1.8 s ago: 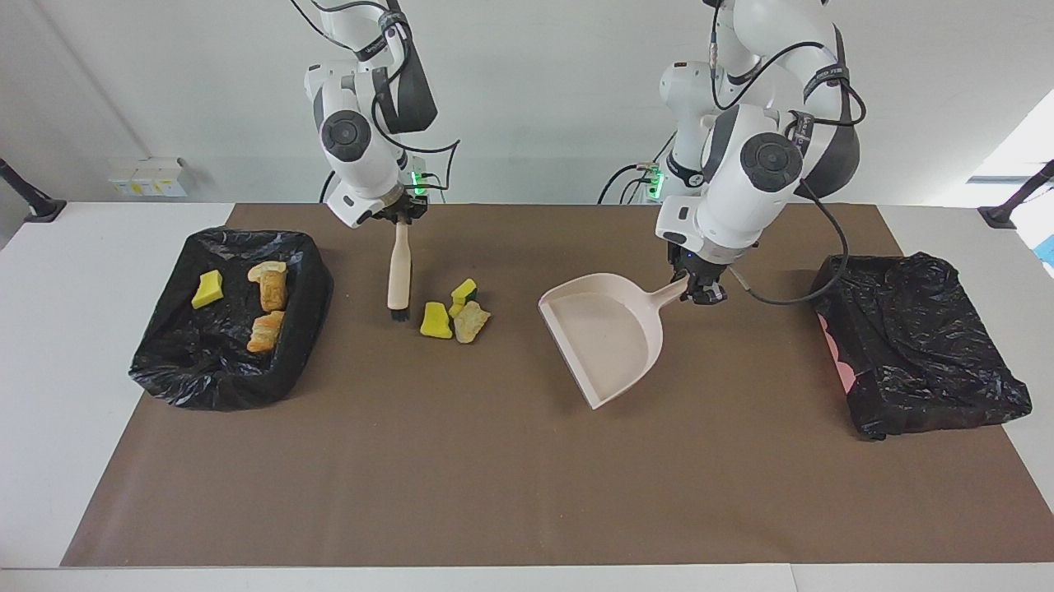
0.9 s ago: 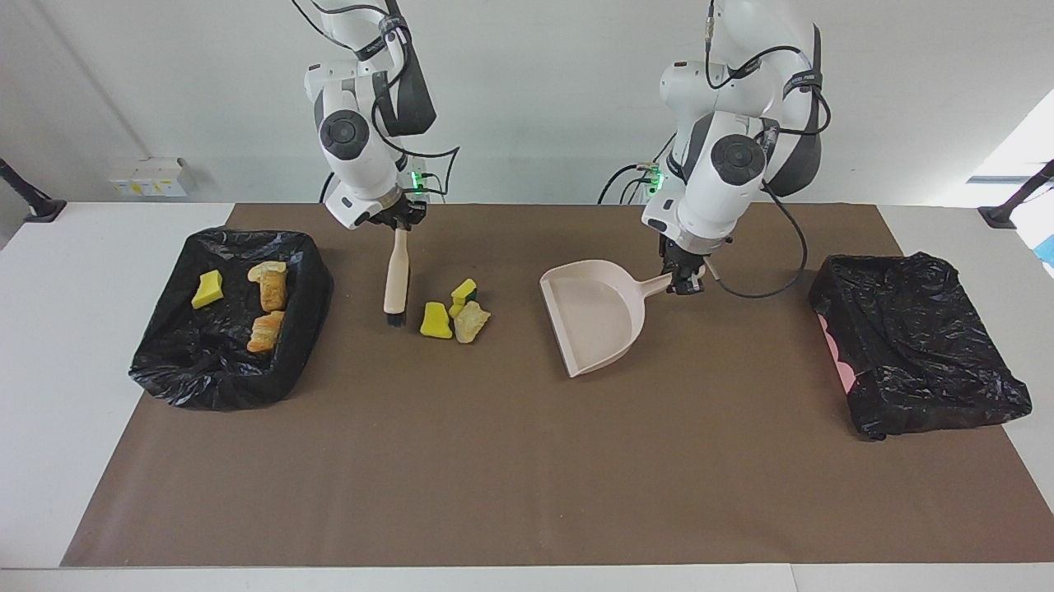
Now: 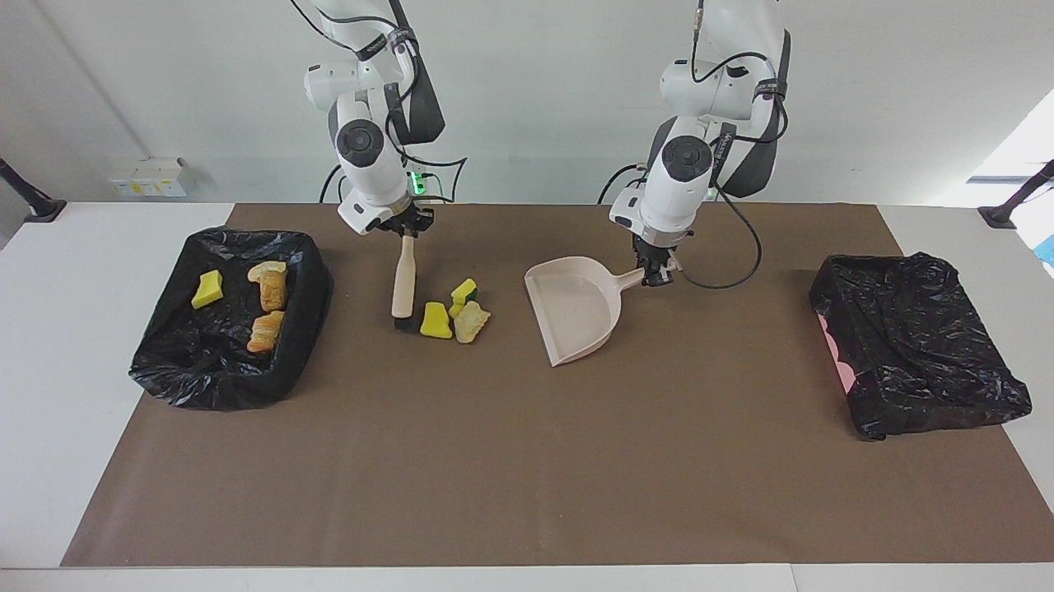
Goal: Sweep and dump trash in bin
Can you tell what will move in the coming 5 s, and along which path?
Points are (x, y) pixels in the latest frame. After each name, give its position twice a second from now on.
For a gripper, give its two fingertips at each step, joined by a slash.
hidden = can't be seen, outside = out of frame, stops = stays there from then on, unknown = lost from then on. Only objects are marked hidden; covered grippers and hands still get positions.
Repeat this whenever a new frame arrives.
wooden-handled brush: (403, 278) (414, 287) (439, 291) (526, 301) (537, 294) (515, 284) (498, 271) (534, 253) (569, 257) (577, 258) (579, 252)
pale pink dustpan: (575, 306) (575, 306) (575, 307) (575, 308) (577, 310) (583, 320) (610, 335) (730, 345) (874, 341) (948, 317) (965, 299)
yellow sponge piece: (436, 322) (436, 322) (455, 327) (545, 337) (558, 332) (573, 340) (605, 356) (734, 373) (889, 372) (960, 345) (971, 324)
yellow and green sponge piece: (463, 296) (463, 296) (466, 298) (547, 301) (560, 296) (570, 304) (595, 319) (707, 335) (846, 336) (915, 311) (934, 291)
tan bread piece: (471, 322) (471, 322) (482, 324) (567, 329) (579, 324) (596, 330) (627, 344) (748, 352) (888, 345) (963, 319) (982, 303)
robot's left gripper: (641, 272)/(646, 284) (640, 272)/(646, 284) (640, 272)/(646, 284) (640, 272)/(646, 284) (640, 273)/(646, 284) (641, 274)/(649, 285) (678, 281)/(689, 290) (758, 273)/(773, 281) (862, 263)/(879, 268) (933, 241)/(952, 245) (986, 222)/(1006, 227)
robot's right gripper: (405, 240)/(416, 240) (423, 245)/(433, 246) (470, 250)/(481, 250) (521, 257)/(532, 257) (537, 248)/(548, 247) (508, 238)/(519, 238) (493, 220)/(505, 220) (527, 207)/(539, 207) (562, 222)/(573, 222) (568, 225)/(579, 225) (568, 216)/(578, 215)

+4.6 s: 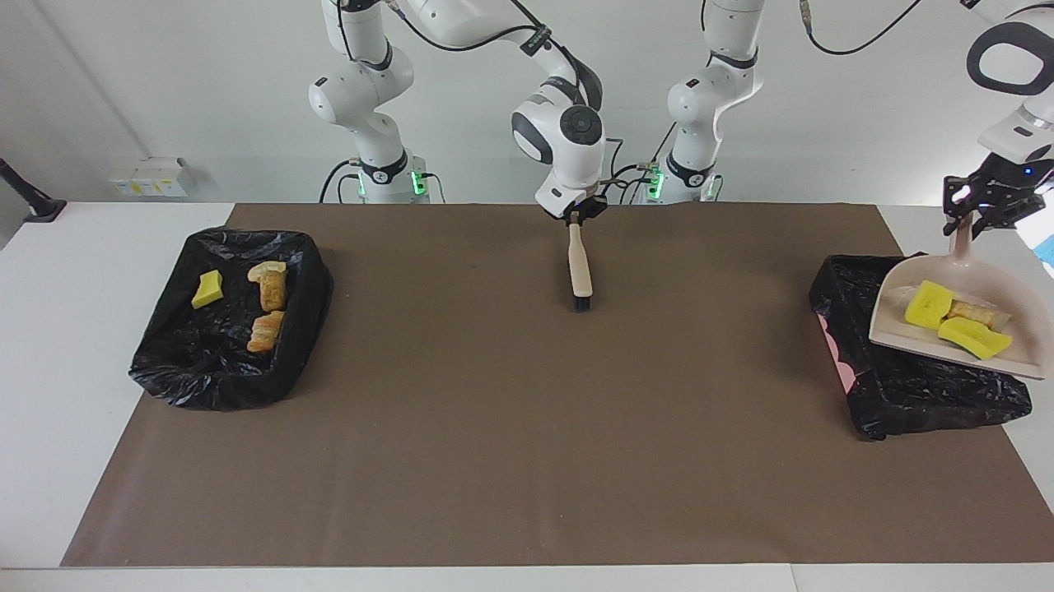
pale pink dustpan: (963, 311) (964, 296) (960, 288) (985, 276) (989, 282) (940, 311) (890, 321) (712, 336) (631, 349) (562, 377) (563, 388)
yellow sponge piece: (973, 337) (968, 321) (937, 323) (917, 338) (919, 334) hidden hidden (921, 332) stops
yellow and green sponge piece: (929, 304) (934, 288) (905, 289) (871, 305) (871, 291) hidden hidden (873, 286) stops
tan bread piece: (978, 312) (981, 301) (950, 302) (914, 307) (905, 304) hidden hidden (904, 303) stops
robot's left gripper: (950, 233)/(969, 238) (993, 217)/(1012, 223) (1006, 212)/(1026, 219) (1041, 195)/outside outside (977, 231)/(999, 239) (825, 253)/(844, 259) (701, 253)/(718, 257) (584, 288)/(599, 290) (558, 304)/(573, 306) (557, 315)/(572, 317)
robot's right gripper: (569, 224)/(579, 224) (567, 215)/(580, 214) (554, 212)/(594, 210) (526, 218)/(570, 216) (493, 234)/(539, 234) (438, 252)/(488, 249) (359, 263)/(413, 257) (282, 259)/(341, 253) (239, 252)/(299, 248) (224, 239)/(284, 237) (225, 239)/(284, 238)

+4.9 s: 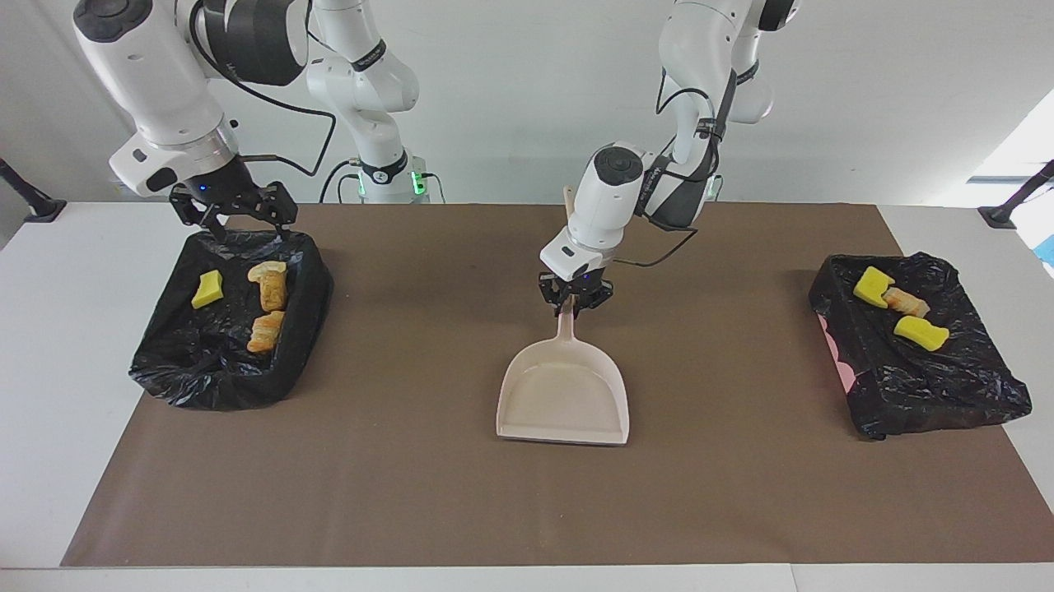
robot's left gripper: (557, 314)/(572, 316) (556, 317)/(571, 319) (551, 317)/(587, 321) (604, 315)/(649, 316) (677, 298)/(723, 301) (761, 285)/(809, 285) (810, 249)/(865, 248) (823, 213)/(882, 211) (815, 211)/(873, 211) stops
robot's right gripper: (225, 239)/(284, 238) (235, 240)/(295, 238) (248, 240)/(308, 237) (247, 233)/(308, 232) (239, 219)/(300, 218) (232, 217)/(293, 217) stops

